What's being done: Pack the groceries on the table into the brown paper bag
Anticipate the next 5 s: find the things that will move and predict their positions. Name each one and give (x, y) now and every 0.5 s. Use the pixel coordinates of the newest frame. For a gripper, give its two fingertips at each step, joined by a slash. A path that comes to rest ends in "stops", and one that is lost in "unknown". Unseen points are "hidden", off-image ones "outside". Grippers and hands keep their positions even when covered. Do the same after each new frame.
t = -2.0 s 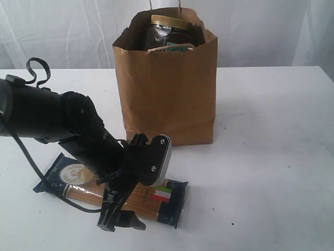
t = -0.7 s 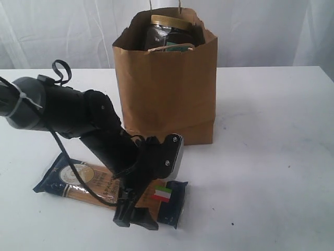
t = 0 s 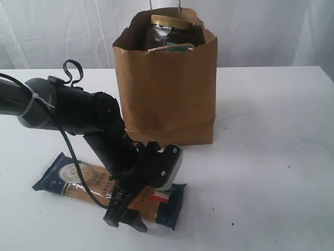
blue spaghetti packet: (111, 191) (107, 184) (103, 176) (100, 165) (76, 159) (16, 78) (34, 13) (83, 13) (144, 10) (148, 4) (148, 9)
robot's left gripper: (185, 155)/(172, 205) (174, 173)/(173, 198) (159, 121)/(160, 146) (137, 94)/(138, 123) (105, 81)/(106, 113) outside outside stops

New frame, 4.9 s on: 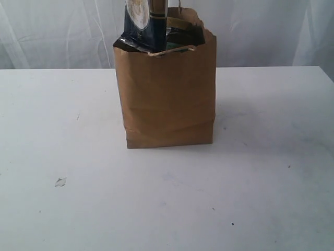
blue spaghetti packet: (146, 8) (154, 15) (162, 22) (166, 33) (165, 48) (163, 64) (163, 71) (167, 67) stops
dark jar with gold lid: (169, 42) hidden hidden hidden hidden (182, 53) (182, 53) (176, 52) stops

